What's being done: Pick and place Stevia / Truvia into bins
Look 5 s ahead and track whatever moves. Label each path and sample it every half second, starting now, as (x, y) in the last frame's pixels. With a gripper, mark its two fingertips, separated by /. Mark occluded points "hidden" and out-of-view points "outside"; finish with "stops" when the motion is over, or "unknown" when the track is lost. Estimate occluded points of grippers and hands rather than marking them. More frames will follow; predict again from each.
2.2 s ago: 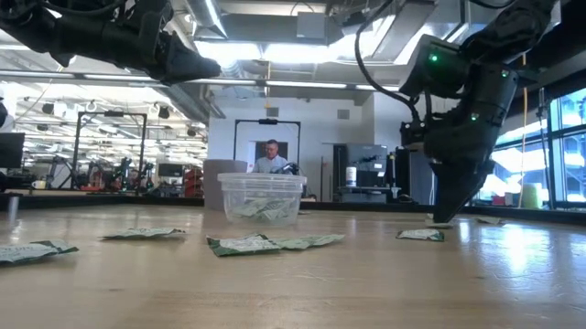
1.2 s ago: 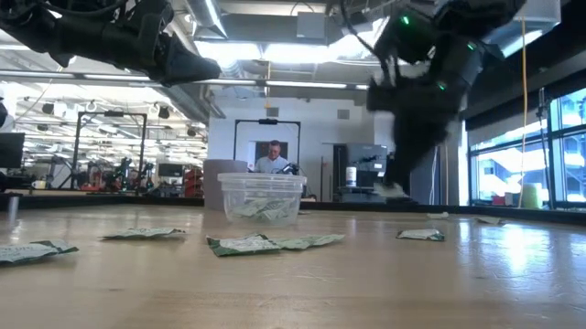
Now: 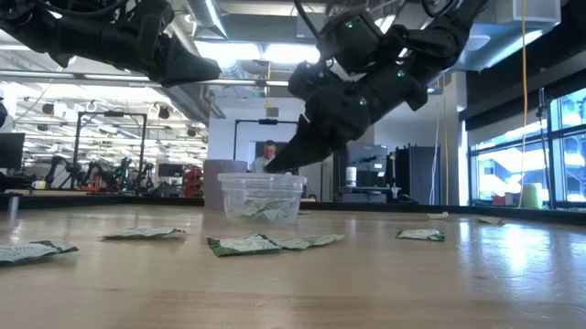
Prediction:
green and white sweetener packet: (263, 168) (268, 203) stops
green and white sweetener packet: hidden hidden hidden hidden hidden hidden hidden hidden (478, 150) (358, 84) (294, 129)
robot's right gripper: (267, 170)/(267, 170) (274, 179)/(274, 180) (312, 135)/(312, 139) (441, 129)/(442, 135) (577, 173)/(582, 172) outside outside outside (439, 123)/(439, 124) (341, 58)/(342, 59) (283, 109)/(283, 110)

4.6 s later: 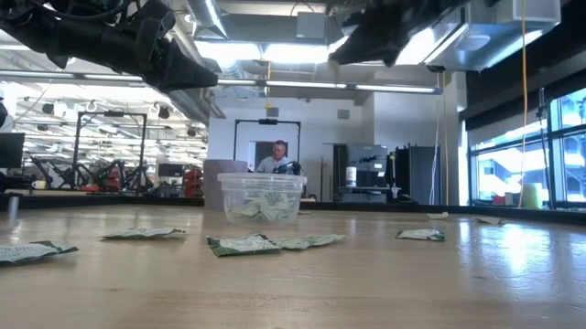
green and white sweetener packet: (334, 70) (284, 143) (284, 172) (285, 175) (282, 182) (275, 194) (267, 207) stops
robot's right gripper: (329, 60)/(330, 61) (280, 133)/(279, 133) (278, 158)/(278, 158) (280, 166)/(280, 166) (279, 163)/(279, 165) (369, 136)/(369, 144) outside outside outside outside outside

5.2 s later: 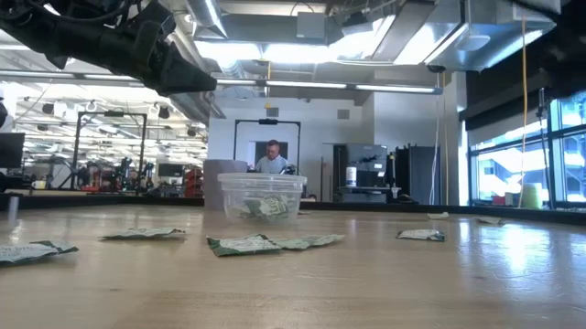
green and white sweetener packet: (267, 207) (267, 207) (267, 207) (267, 207) (276, 209) stops
green and white sweetener packet: hidden (313, 94) (289, 137) (273, 181) (276, 196) stops
green and white sweetener packet: (490, 220) (490, 220) (490, 220) (490, 220) (490, 220) (490, 220) (490, 220) (490, 220) (493, 218) (484, 214) (396, 149)
robot's right gripper: outside (368, 111)/(369, 112) (279, 126)/(279, 126) (272, 182)/(272, 182) (296, 175)/(297, 177) (419, 113)/(423, 114) (466, 175)/(472, 173) (470, 213)/(478, 212) (489, 230)/(495, 229) (481, 221)/(481, 221) (387, 158)/(387, 158)

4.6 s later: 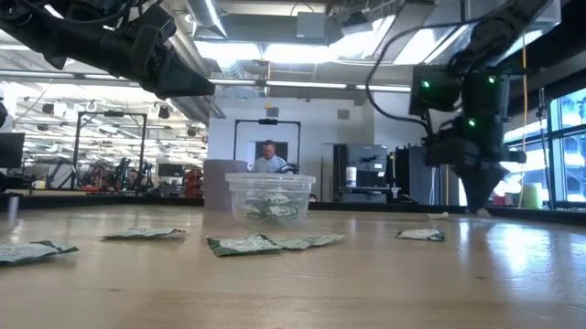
green and white sweetener packet: (482, 213) (375, 134) (293, 116) (277, 171) (276, 193) stops
green and white sweetener packet: (438, 216) (438, 216) (438, 216) (438, 216) (438, 216) (438, 216) (438, 216) (438, 216) (438, 214) (426, 208) (359, 184)
robot's right gripper: (473, 214)/(473, 214) (360, 134)/(360, 134) (283, 87)/(283, 87) (280, 183)/(280, 183) (289, 167)/(289, 167) (380, 119)/(382, 121) (424, 188)/(430, 186) (435, 210)/(441, 209) (442, 227)/(448, 225) (436, 220)/(437, 219) (329, 123)/(330, 124)

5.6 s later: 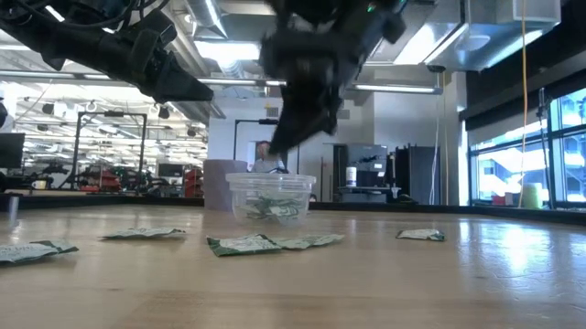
green and white sweetener packet: (270, 155) (273, 183) (273, 196) stops
green and white sweetener packet: hidden hidden hidden hidden hidden hidden hidden (308, 204) (299, 185) (289, 166) (284, 172)
robot's right gripper: (271, 155)/(272, 155) (277, 177)/(277, 177) (282, 134)/(285, 139) (288, 135)/(290, 136) (303, 193)/(306, 194) (300, 216)/(303, 215) (310, 218)/(310, 218) (312, 196)/(312, 196) (305, 161)/(305, 161) (297, 158)/(297, 158) (299, 183)/(299, 183)

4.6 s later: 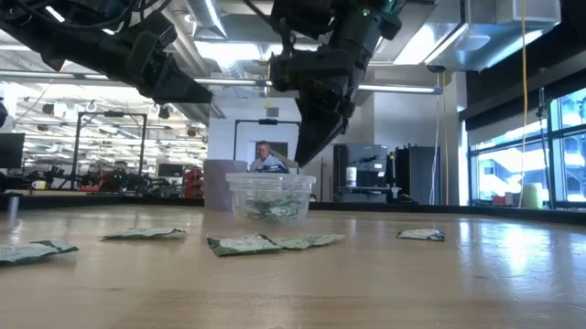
green and white sweetener packet: (287, 162) (284, 174) (280, 187) (277, 195) stops
green and white sweetener packet: (421, 235) (421, 235) (421, 235) (422, 234) (426, 232) (428, 230) (362, 195) (296, 160) (269, 162) (269, 180) (272, 193)
robot's left gripper: (211, 99)/(211, 97) (211, 99)/(211, 97) (211, 100)/(211, 98) (208, 106)/(209, 103) (209, 105)/(209, 102) (209, 105)/(209, 102) (209, 105)/(209, 102) (209, 106)/(209, 103) (208, 106)/(208, 104) (208, 106)/(208, 104) (206, 111)/(206, 108)
robot's right gripper: (298, 165)/(298, 165) (299, 183)/(299, 183) (324, 155)/(324, 158) (420, 190)/(418, 191) (444, 239)/(443, 238) (442, 236)/(442, 236) (341, 119)/(341, 119) (289, 138)/(289, 138) (283, 179)/(283, 179) (278, 175)/(278, 175) (303, 123)/(302, 124)

